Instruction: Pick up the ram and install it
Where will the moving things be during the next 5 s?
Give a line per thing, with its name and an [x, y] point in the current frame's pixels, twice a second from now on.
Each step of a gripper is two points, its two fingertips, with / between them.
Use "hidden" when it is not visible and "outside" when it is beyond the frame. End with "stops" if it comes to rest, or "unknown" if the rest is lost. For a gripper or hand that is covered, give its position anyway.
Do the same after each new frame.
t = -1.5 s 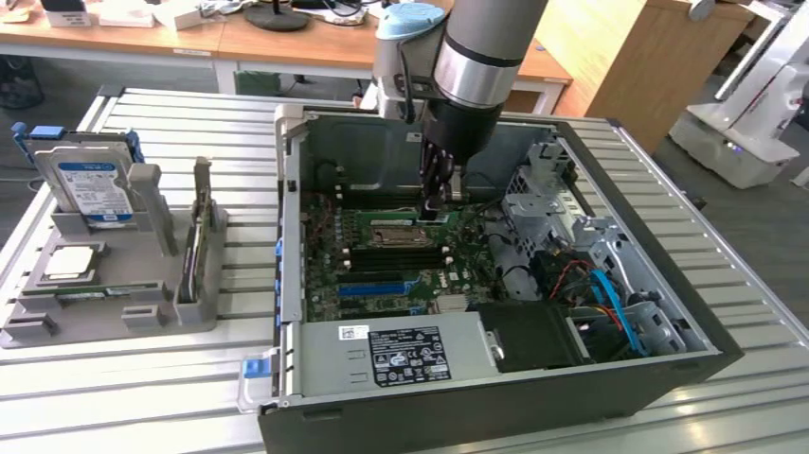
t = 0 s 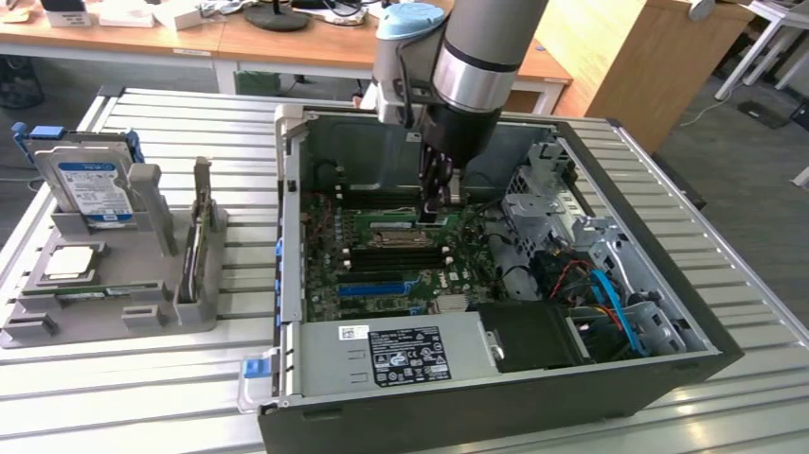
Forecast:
green RAM stick: [403, 222] [402, 225] [401, 227] [400, 230] [399, 232] [399, 236] [398, 240] stops
black robot gripper: [427, 223]/[427, 218] [426, 226]/[426, 221] [426, 228]/[426, 223] [425, 230]/[425, 225] [424, 233]/[424, 228] [422, 237]/[422, 232] stops

